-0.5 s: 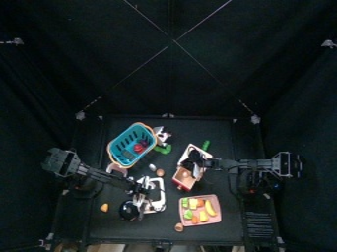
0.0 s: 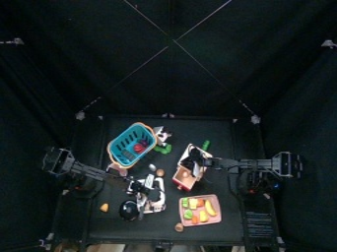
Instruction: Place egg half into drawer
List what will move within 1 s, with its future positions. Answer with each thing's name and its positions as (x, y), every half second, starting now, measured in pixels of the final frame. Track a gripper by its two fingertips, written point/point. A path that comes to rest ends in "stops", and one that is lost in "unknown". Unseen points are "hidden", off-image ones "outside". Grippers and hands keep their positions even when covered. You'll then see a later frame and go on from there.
left gripper: (157, 189)/(155, 196) (182, 177)/(179, 184) (185, 174)/(183, 180)

